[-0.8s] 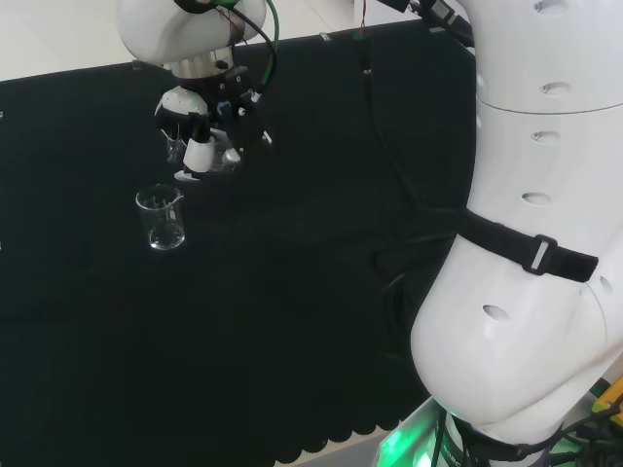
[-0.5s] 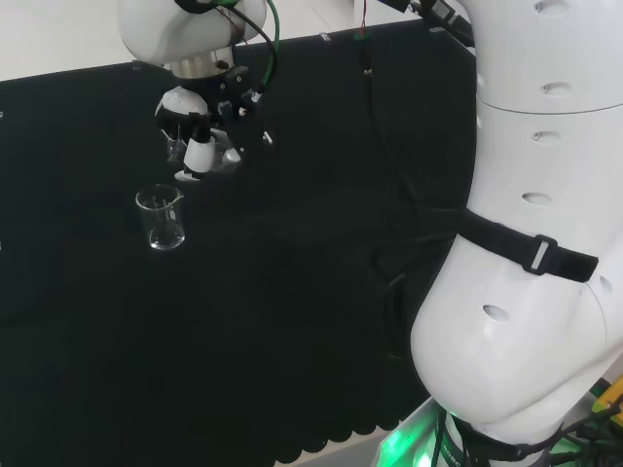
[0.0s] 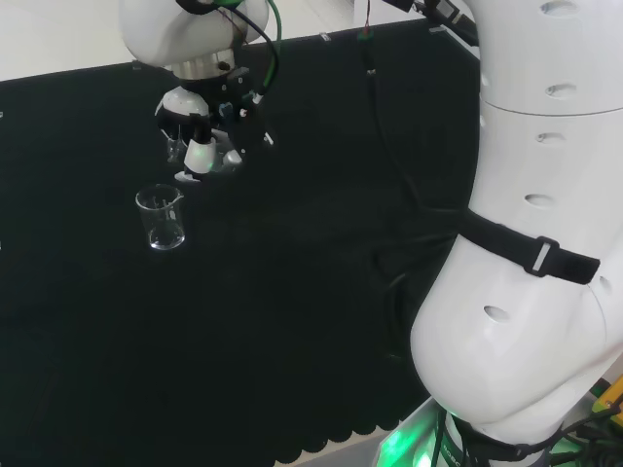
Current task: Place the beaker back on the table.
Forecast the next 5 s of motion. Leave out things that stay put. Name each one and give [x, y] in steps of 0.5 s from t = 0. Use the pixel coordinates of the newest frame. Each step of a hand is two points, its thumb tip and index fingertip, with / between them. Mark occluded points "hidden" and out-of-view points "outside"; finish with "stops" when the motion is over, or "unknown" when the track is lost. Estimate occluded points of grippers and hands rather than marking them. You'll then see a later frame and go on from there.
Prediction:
clear glass beaker: [201, 151] [202, 153] [208, 157] [213, 161] [212, 165] [215, 170] [222, 178] [225, 184] [226, 187] stops
five-fingered robot hand: [176, 176]/[168, 137] [177, 175]/[172, 137] [179, 173]/[179, 137] [182, 173]/[186, 138] [180, 176]/[186, 141] [182, 179]/[191, 145] [188, 183]/[202, 152] [191, 187]/[208, 156] [192, 189]/[210, 158] stops

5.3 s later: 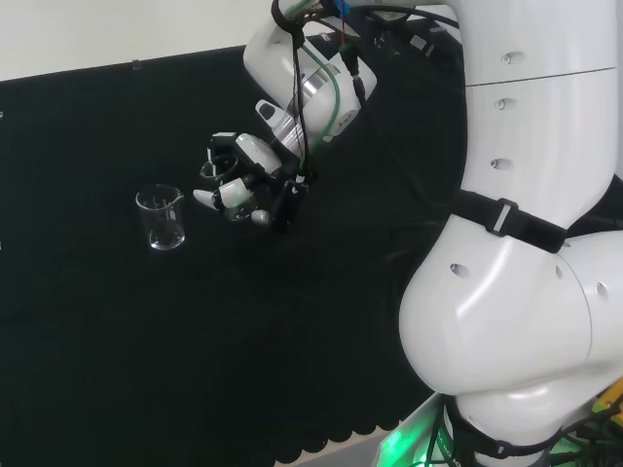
clear glass beaker: [229, 190] [229, 192] [230, 194] [230, 195] [231, 197] [231, 197] [232, 197] [234, 198] [235, 199] [238, 201] [243, 203]
five-fingered robot hand: [195, 193]/[210, 162] [196, 196]/[208, 165] [197, 199]/[208, 168] [198, 201]/[208, 170] [198, 204]/[208, 172] [199, 205]/[209, 172] [200, 205]/[209, 172] [203, 206]/[209, 174] [206, 206]/[207, 176] [212, 204]/[213, 173] [221, 201]/[223, 167]

